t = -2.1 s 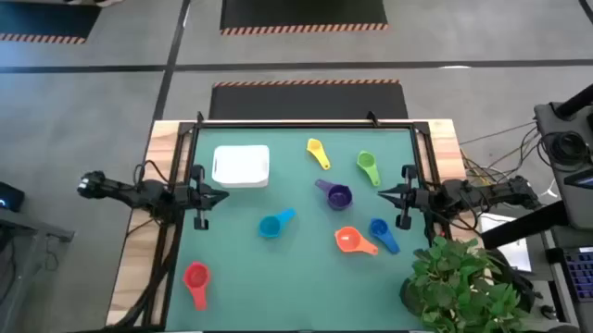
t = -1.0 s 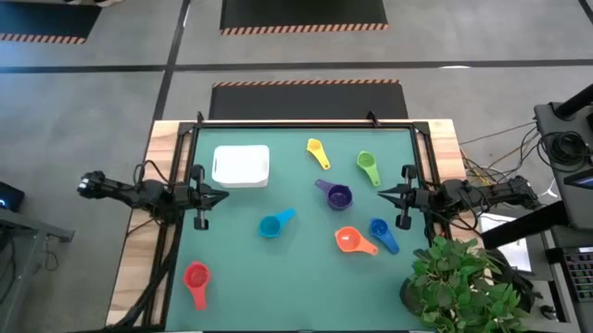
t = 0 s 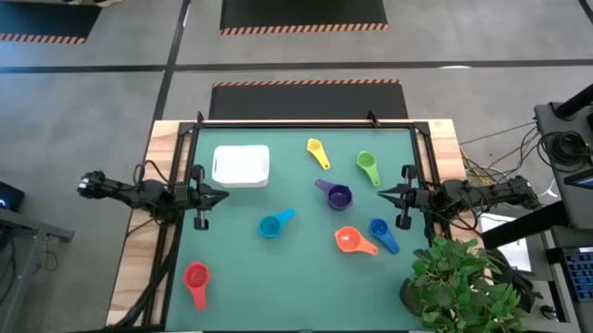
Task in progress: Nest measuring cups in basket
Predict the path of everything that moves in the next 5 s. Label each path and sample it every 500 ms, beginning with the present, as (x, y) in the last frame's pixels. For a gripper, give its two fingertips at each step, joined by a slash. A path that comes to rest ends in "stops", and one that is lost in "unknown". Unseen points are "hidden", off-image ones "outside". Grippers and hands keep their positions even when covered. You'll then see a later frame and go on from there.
left gripper: (229, 193)/(229, 195) (229, 193)/(229, 195) (229, 193)/(229, 195) (211, 179)/(211, 180) (241, 194)/(241, 196) (271, 209)/(271, 212) (301, 233)/(301, 236) (331, 246)/(329, 250) (339, 245)/(334, 256) (344, 245)/(337, 256) (346, 243)/(341, 253)
right gripper: (378, 192)/(378, 194) (378, 192)/(378, 194) (378, 192)/(378, 194) (384, 181)/(384, 184) (391, 171)/(391, 174) (399, 161)/(398, 163) stops

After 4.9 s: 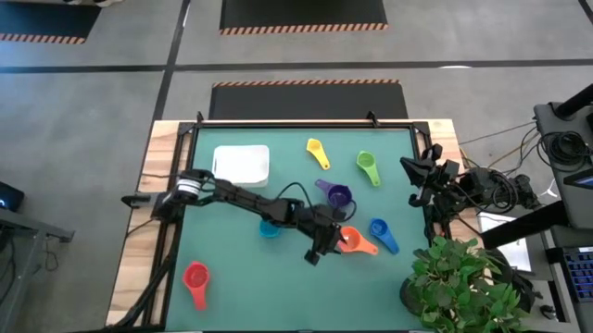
orange measuring cup: (354, 240) (354, 240) (353, 239) (353, 236) (350, 216) (344, 187) (345, 187) (345, 188) (345, 194) stops
left gripper: (347, 243)/(341, 253) (346, 244)/(341, 253) (343, 245)/(340, 251) (343, 245)/(342, 249) (343, 225)/(343, 229) (342, 198)/(342, 202) (343, 199)/(343, 203) (344, 200)/(344, 203) (345, 198)/(345, 209) (344, 199)/(344, 212) (350, 190)/(349, 196)

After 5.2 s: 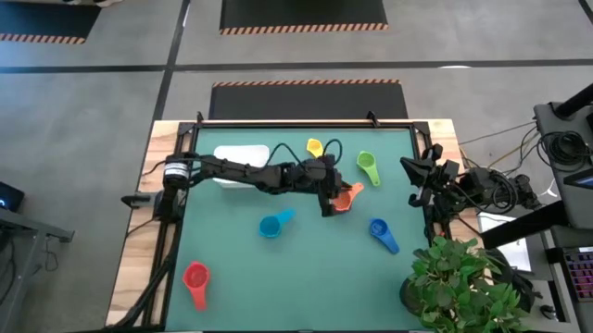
orange measuring cup: (345, 196) (345, 196) (345, 196) (345, 196) (344, 196) (343, 196) (326, 192) (324, 190) stops
purple measuring cup: (335, 197) (335, 197) (335, 197) (335, 197) (335, 197) (333, 198) (318, 197) stops
left gripper: (352, 186)/(351, 190) (357, 187)/(357, 189) (361, 193)/(361, 194) (366, 195)/(366, 197) (366, 202)/(366, 205) (356, 196)/(356, 198) (342, 192)/(342, 194) (337, 180)/(337, 183) (334, 172)/(334, 175) (334, 172)/(334, 175) (326, 173)/(326, 176)

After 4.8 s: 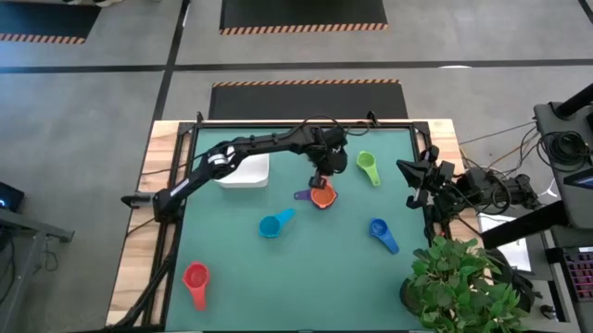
left gripper: (329, 173)/(329, 176) (321, 173)/(321, 176) (316, 173)/(316, 176) (315, 170)/(315, 173) (309, 176)/(309, 179) (305, 183)/(305, 186) (303, 189)/(303, 192) (302, 189)/(302, 192) (293, 194)/(293, 197) (257, 228)/(257, 230) (234, 255)/(230, 261)

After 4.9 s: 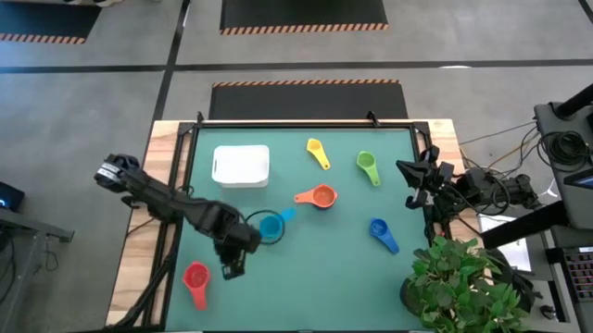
red measuring cup: (196, 283) (196, 283) (196, 283) (196, 283) (196, 283) (198, 280) (212, 259) (251, 218) hidden hidden hidden
left gripper: (238, 250)/(236, 255) (218, 274)/(206, 284) (213, 279)/(200, 288) (209, 285)/(194, 293) (204, 290)/(190, 296) (200, 290)/(194, 291) (211, 271)/(206, 269) (245, 224)/(247, 228) (274, 195)/(276, 200) (294, 190)/(296, 196) (301, 190)/(302, 196)

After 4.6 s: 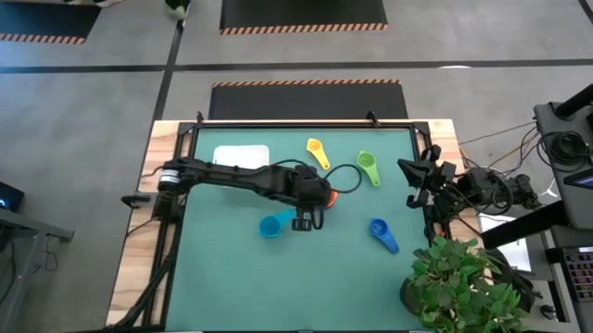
left gripper: (298, 191)/(299, 196) (301, 190)/(302, 196) (304, 190)/(305, 196) (305, 190)/(306, 198) (305, 190)/(306, 201) (306, 190)/(306, 203) (296, 191)/(296, 207) (281, 211)/(281, 227) (275, 217)/(275, 233) (274, 210)/(277, 226) (279, 208)/(284, 223)

